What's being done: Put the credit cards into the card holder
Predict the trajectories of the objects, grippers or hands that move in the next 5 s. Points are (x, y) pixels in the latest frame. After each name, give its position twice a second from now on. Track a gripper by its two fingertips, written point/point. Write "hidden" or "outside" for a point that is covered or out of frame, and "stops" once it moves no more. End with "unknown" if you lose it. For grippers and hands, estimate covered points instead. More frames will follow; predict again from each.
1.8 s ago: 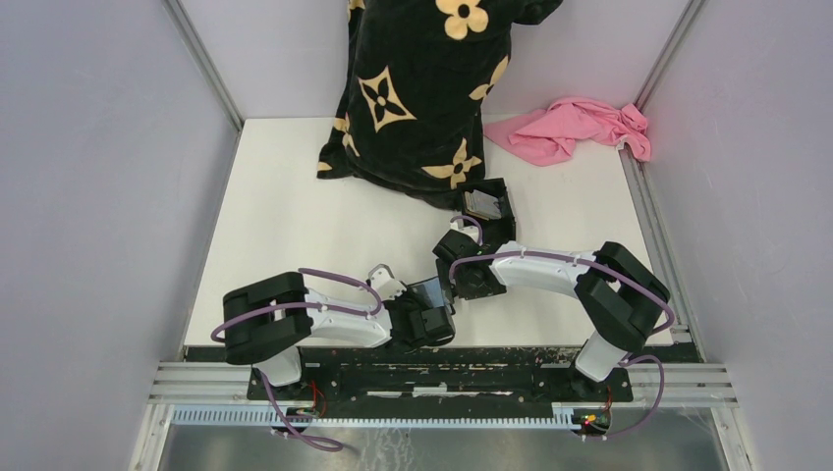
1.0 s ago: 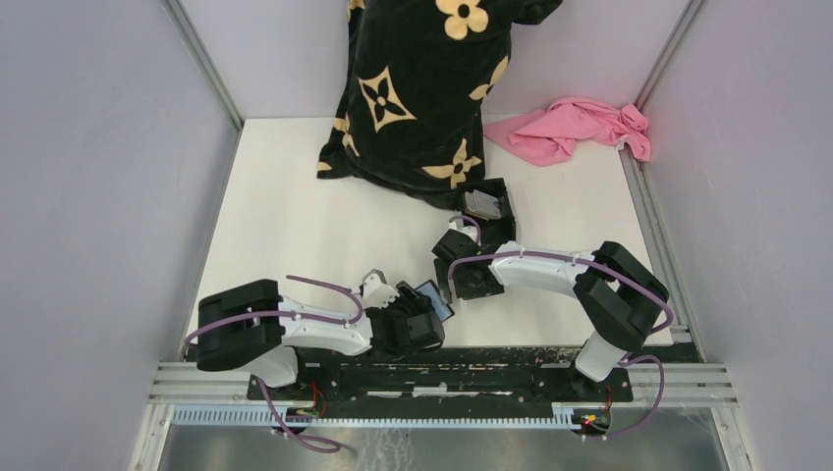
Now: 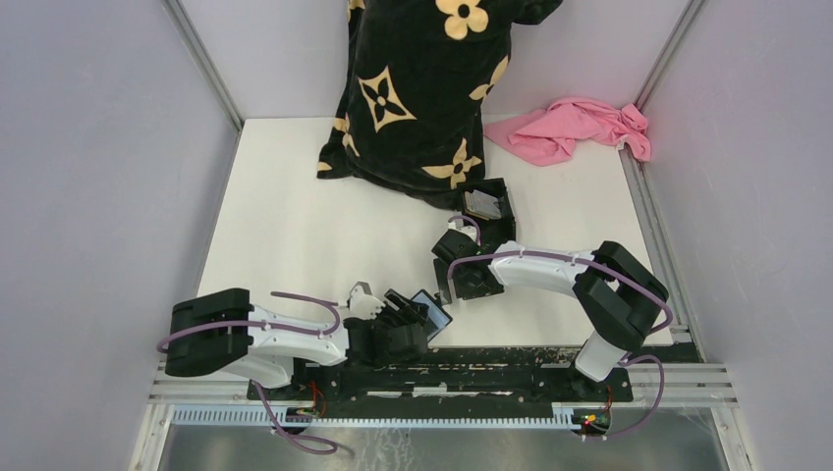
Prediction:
black card holder with clear pockets: (418, 320) (419, 305) (420, 291) (420, 283) (419, 277) (411, 281) stops
robot's left gripper: (408, 325)/(424, 308) (410, 316)/(421, 300) (412, 287)/(424, 272) (417, 280)/(430, 269) (420, 268)/(433, 259) (400, 274)/(418, 264) (389, 264)/(414, 250) (372, 265)/(401, 245) (372, 256)/(400, 236) (376, 249)/(402, 231) (380, 247)/(404, 229)
robot's right gripper: (449, 300)/(484, 293) (447, 298)/(481, 291) (453, 288)/(487, 282) (456, 280)/(490, 276) (455, 278)/(490, 275) (458, 274)/(493, 271) (459, 263)/(494, 260) (455, 207)/(492, 206) (465, 197)/(499, 199) (470, 195)/(500, 199) (471, 202)/(497, 206)

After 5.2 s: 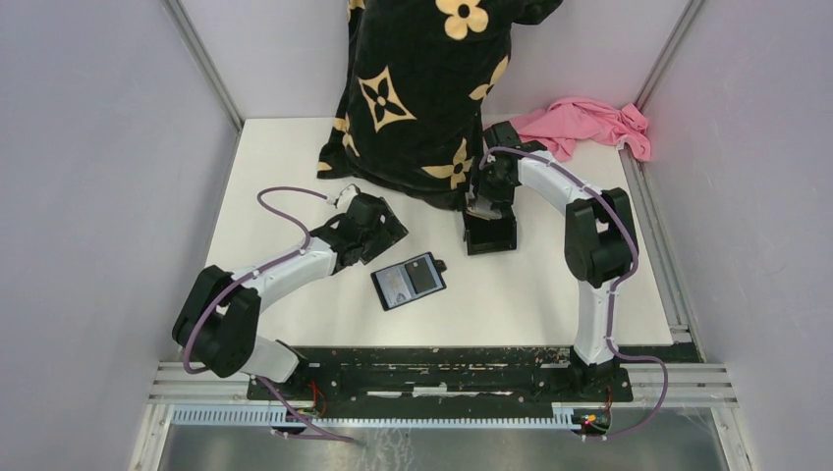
robot's left gripper: (381, 248)/(405, 231) (384, 244)/(407, 227) (384, 245)/(407, 228) (384, 245)/(407, 228) (387, 243)/(408, 227) (390, 243)/(411, 228) (409, 232)/(428, 221) (430, 227)/(446, 217) (439, 227)/(456, 218) stops
robot's right gripper: (471, 202)/(492, 206) (470, 203)/(484, 206) (466, 199)/(480, 202) (471, 198)/(479, 199) (479, 195)/(486, 196) (468, 192)/(486, 194) (466, 202)/(484, 205) (467, 204)/(480, 206) (467, 203)/(478, 205) stops

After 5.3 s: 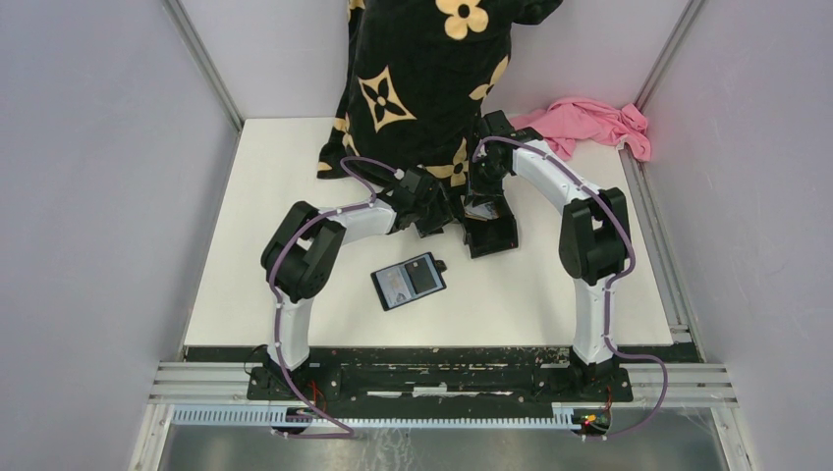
white credit card with black stripe: (480, 208) (482, 208) (485, 209) (485, 221) (474, 243) (461, 267) (454, 275) (449, 278) (448, 280) (451, 276) (448, 269)
robot's left gripper: (444, 230)/(461, 222) (445, 231)/(462, 222) (444, 231)/(461, 223) (439, 220)/(456, 213) (445, 222)/(463, 219) (447, 244)/(463, 246) (448, 257)/(459, 259) (445, 261)/(456, 263) (446, 270)/(450, 271) (448, 271)/(448, 271) (445, 261)/(445, 261)
robot's right gripper: (466, 203)/(471, 204) (473, 205)/(474, 205) (484, 206)/(485, 206) (499, 210)/(499, 210) (490, 238)/(490, 238) (475, 268)/(475, 268) (469, 274)/(469, 274) (463, 271)/(463, 271) (462, 265)/(462, 265) (459, 260)/(459, 260) (463, 242)/(473, 244)

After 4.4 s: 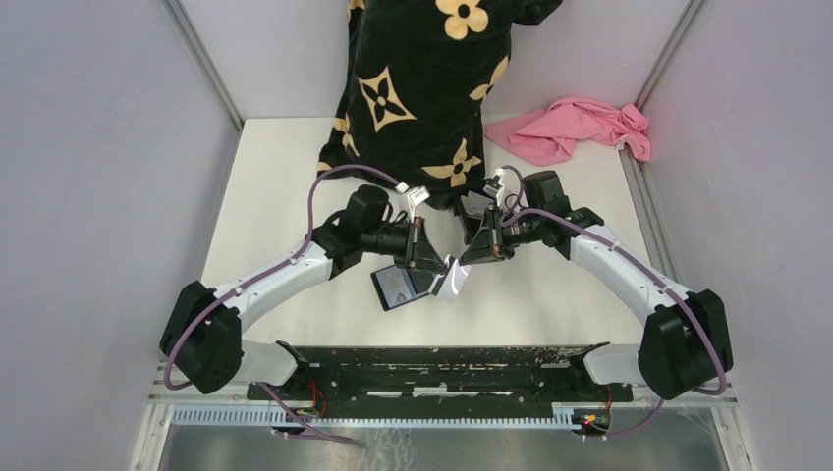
white credit card with black stripe: (452, 277) (448, 270) (439, 257) (431, 244) (428, 234) (430, 229) (431, 226) (433, 225) (436, 226) (441, 240) (440, 260)
robot's left gripper: (448, 272)/(448, 272) (446, 263)/(446, 263) (431, 244)/(431, 244) (423, 234)/(423, 234) (420, 231)/(420, 231) (423, 226)/(423, 226) (424, 222)/(424, 222) (426, 219)/(426, 219) (418, 224)/(422, 218) (388, 253)/(398, 240) (371, 279)/(378, 272)
robot's right gripper: (459, 261)/(459, 261) (461, 244)/(471, 245) (475, 196)/(506, 190) (482, 161)/(516, 160) (457, 204)/(482, 199) (437, 225)/(457, 225) (437, 220)/(449, 225) (433, 219)/(435, 222) (433, 220)/(433, 220) (436, 233)/(436, 233) (437, 257)/(437, 257)

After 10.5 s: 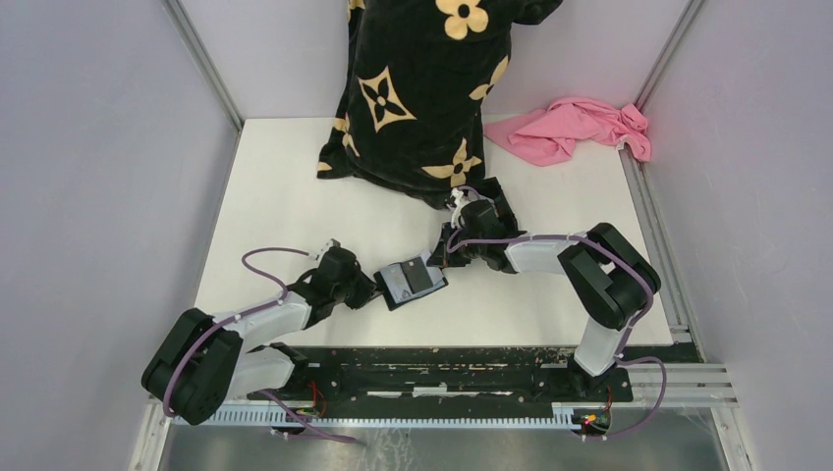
white credit card with black stripe: (429, 269) (429, 271) (424, 271) (420, 274) (419, 275) stops
robot's right gripper: (429, 263)/(429, 263) (431, 266)/(431, 266) (424, 262)/(424, 262) (415, 266)/(415, 266) (416, 267)/(416, 267) (417, 265)/(417, 265) (413, 267)/(413, 267) stops

